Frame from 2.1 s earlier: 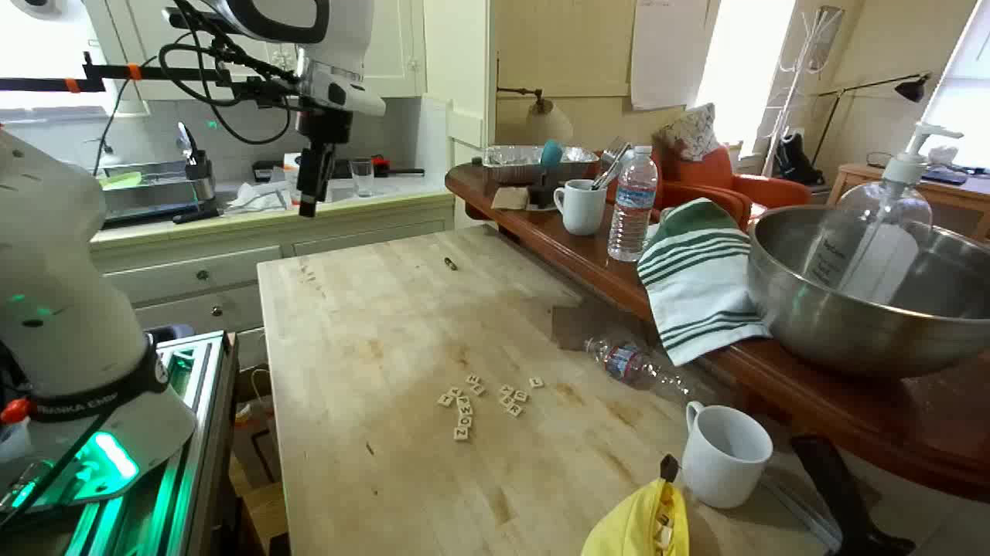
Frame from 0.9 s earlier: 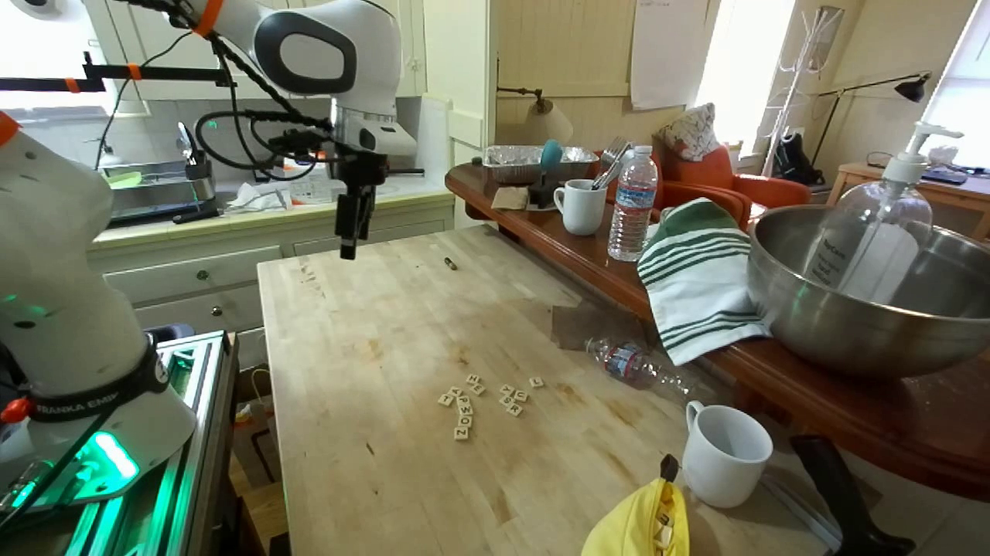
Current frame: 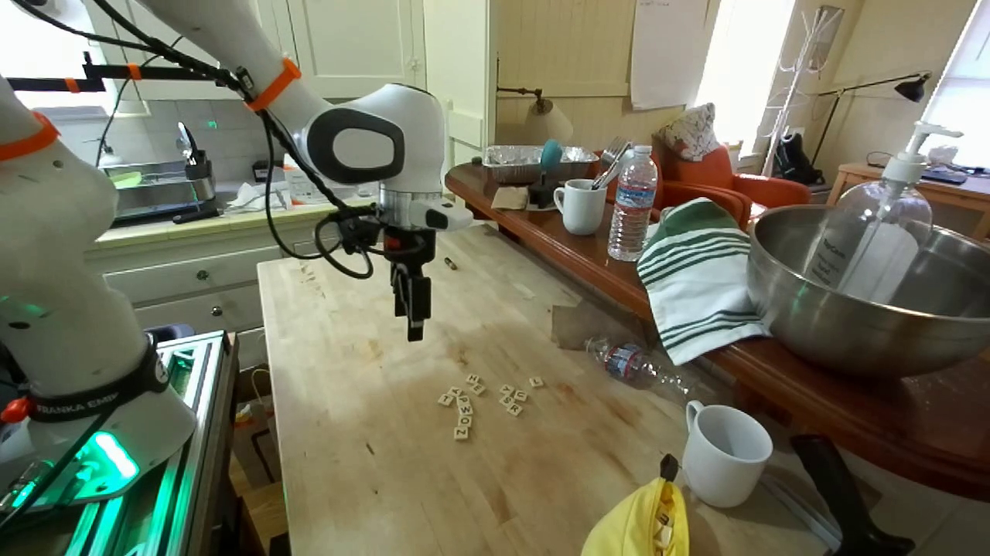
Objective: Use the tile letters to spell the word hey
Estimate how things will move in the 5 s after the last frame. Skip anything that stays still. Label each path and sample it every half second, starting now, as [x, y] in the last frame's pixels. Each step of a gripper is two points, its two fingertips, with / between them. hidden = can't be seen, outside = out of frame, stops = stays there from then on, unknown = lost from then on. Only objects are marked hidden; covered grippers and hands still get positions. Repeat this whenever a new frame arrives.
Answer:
cream letter tile: [473, 380] [473, 380] [473, 380] [473, 380] [473, 380] [473, 380] [473, 380] [473, 378] [469, 369] [465, 360] [463, 354]
gripper: [416, 340]/[402, 317] [419, 342]/[406, 319] [442, 341]/[426, 318] [455, 359]/[433, 334] [465, 367]/[453, 355] [468, 366]/[468, 366] [473, 371]/[473, 371] [473, 374]/[473, 374] [469, 378]/[469, 377] [467, 366]/[466, 365] [460, 350]/[460, 349]

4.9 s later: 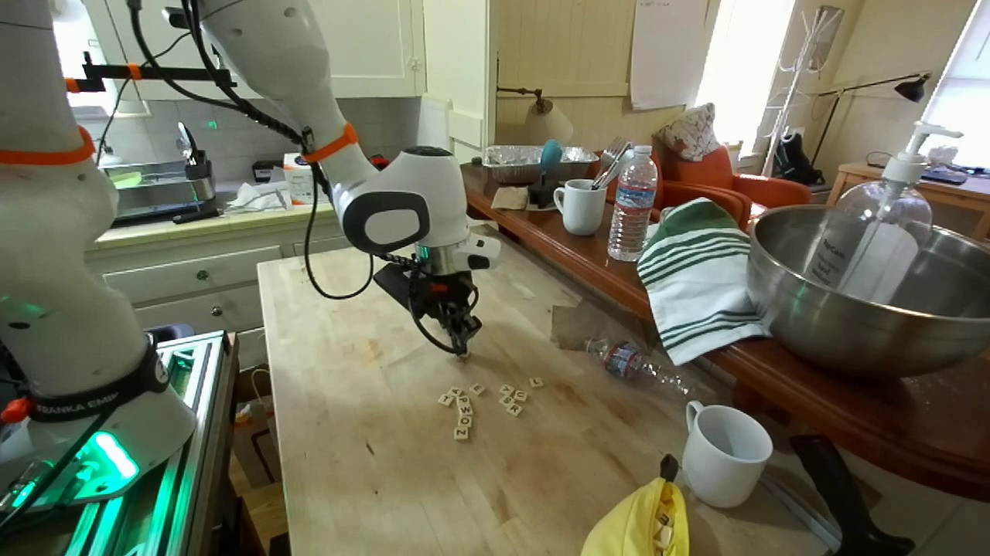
cream letter tile: [478, 389] [478, 389] [478, 389] [478, 389] [478, 389] hidden hidden hidden [480, 375] [477, 368] [475, 362]
gripper: [461, 352]/[461, 352] [462, 352]/[462, 352] [465, 343]/[465, 343] [474, 354]/[474, 354] [471, 376]/[471, 376] [478, 389]/[478, 389] [485, 392]/[485, 392] [484, 385]/[484, 384] [482, 373]/[481, 373] [480, 366]/[479, 366] [477, 358]/[476, 358]

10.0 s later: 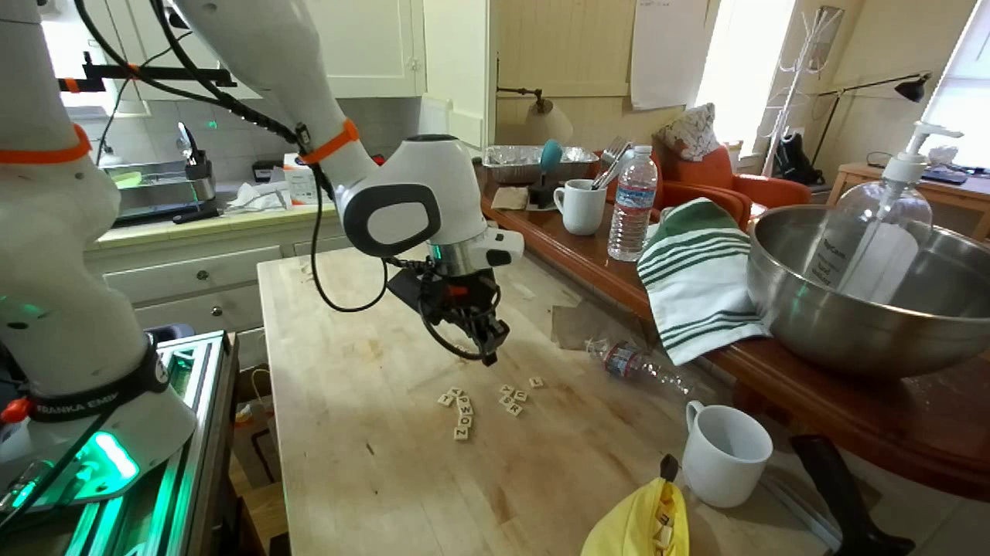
cream letter tile: [507, 389] [507, 389] [507, 389] [507, 389] [507, 389] [507, 389] [507, 389] [507, 389] [506, 389] [491, 385] [484, 379]
gripper: [490, 362]/[490, 362] [509, 372]/[509, 372] [510, 373]/[510, 373] [513, 374]/[513, 374] [516, 380]/[516, 379] [515, 385]/[514, 385] [513, 388]/[513, 388] [513, 387]/[513, 387] [510, 385]/[510, 385] [495, 384]/[495, 383] [486, 379]/[486, 379]

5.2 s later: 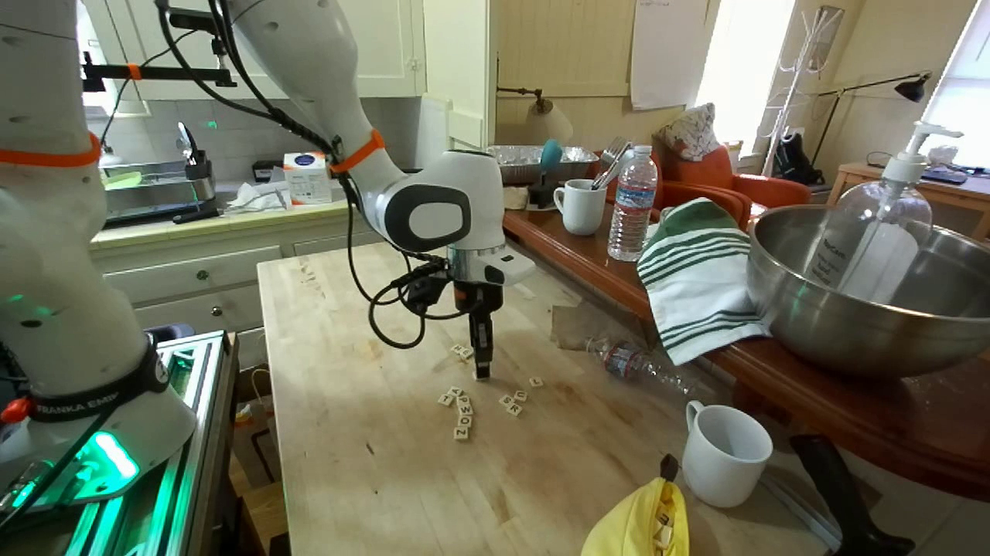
gripper: [484, 376]/[484, 376] [481, 369]/[481, 369] [480, 367]/[481, 366] [488, 357]/[488, 357] [492, 357]/[492, 356] [485, 360]/[485, 360] stops

